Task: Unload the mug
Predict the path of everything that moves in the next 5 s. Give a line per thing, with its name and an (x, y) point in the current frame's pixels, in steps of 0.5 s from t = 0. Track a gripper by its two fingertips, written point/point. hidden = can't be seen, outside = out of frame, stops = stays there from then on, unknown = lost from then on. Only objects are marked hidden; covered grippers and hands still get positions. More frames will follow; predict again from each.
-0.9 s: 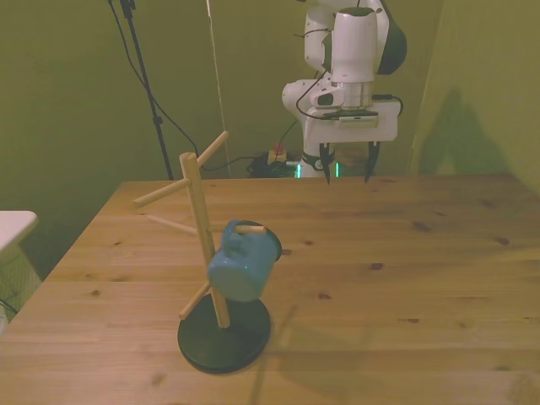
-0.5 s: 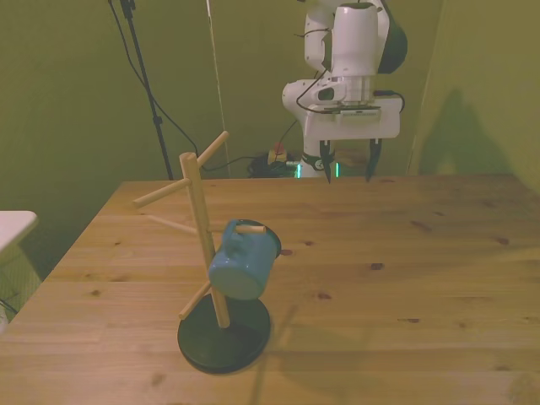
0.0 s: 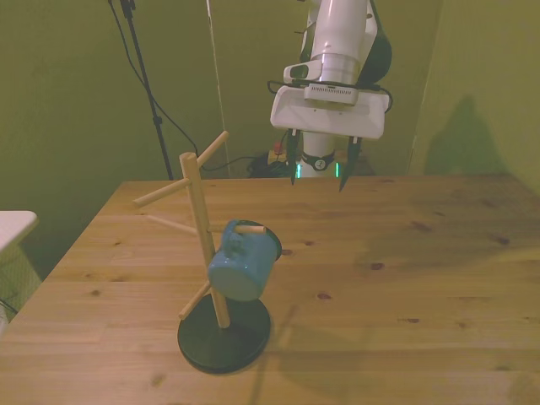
blue enamel mug: (244, 261) (244, 260) (244, 260) (244, 258) (244, 258) (242, 260) (241, 255) (246, 242) (298, 236) (351, 230) (382, 227)
gripper: (295, 180)/(339, 186) (269, 196)/(317, 210) (253, 229)/(303, 246) (237, 239)/(287, 259) (231, 251)/(280, 272) (239, 254)/(275, 269) (256, 254)/(273, 261) (268, 248)/(268, 248) (284, 231)/(284, 231) (371, 238)/(371, 238) (402, 215)/(402, 215)

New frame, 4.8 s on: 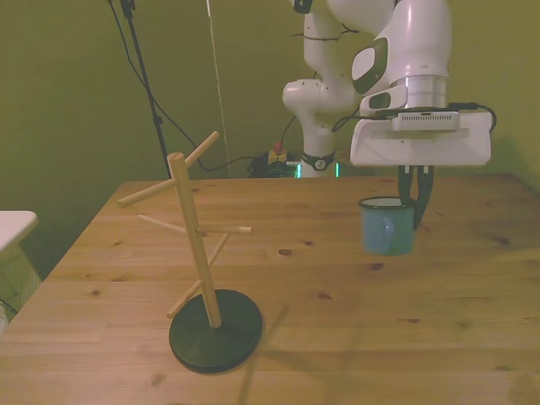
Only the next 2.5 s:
blue enamel mug: (387, 226) (368, 229) (349, 232) (340, 235) (338, 236) (336, 238)
gripper: (413, 220)/(413, 220) (385, 217)/(385, 217) (366, 229)/(366, 229) (355, 237)/(355, 237) (355, 238)/(355, 238) (348, 228)/(364, 229)

